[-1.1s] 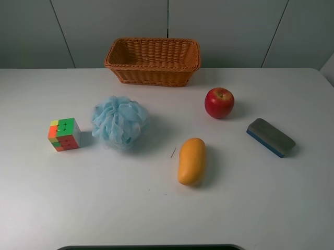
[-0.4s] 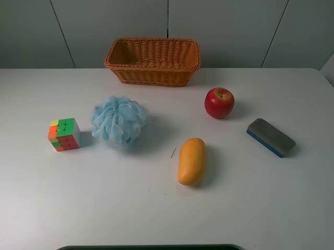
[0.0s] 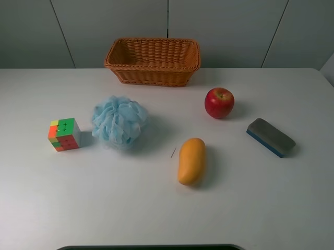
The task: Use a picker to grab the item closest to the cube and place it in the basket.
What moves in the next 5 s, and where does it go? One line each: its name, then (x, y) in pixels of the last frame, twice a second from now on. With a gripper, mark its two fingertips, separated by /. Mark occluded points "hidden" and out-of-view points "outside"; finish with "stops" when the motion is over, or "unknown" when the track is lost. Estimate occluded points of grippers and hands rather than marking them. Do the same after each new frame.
light blue bath loofah: (120, 122) (120, 122) (120, 122) (121, 123) (123, 124) (126, 114) (142, 36) (160, 18) (163, 34) (159, 45) (156, 54)
black robot gripper: outside (18, 19)/(21, 8) (84, 70)/(89, 62) (120, 115)/(125, 106) (127, 131)/(132, 121) (124, 120)/(132, 114) (133, 41)/(143, 35) (158, 26)/(164, 21) (166, 43)/(169, 37) (162, 45)/(167, 38) (157, 45)/(163, 35)

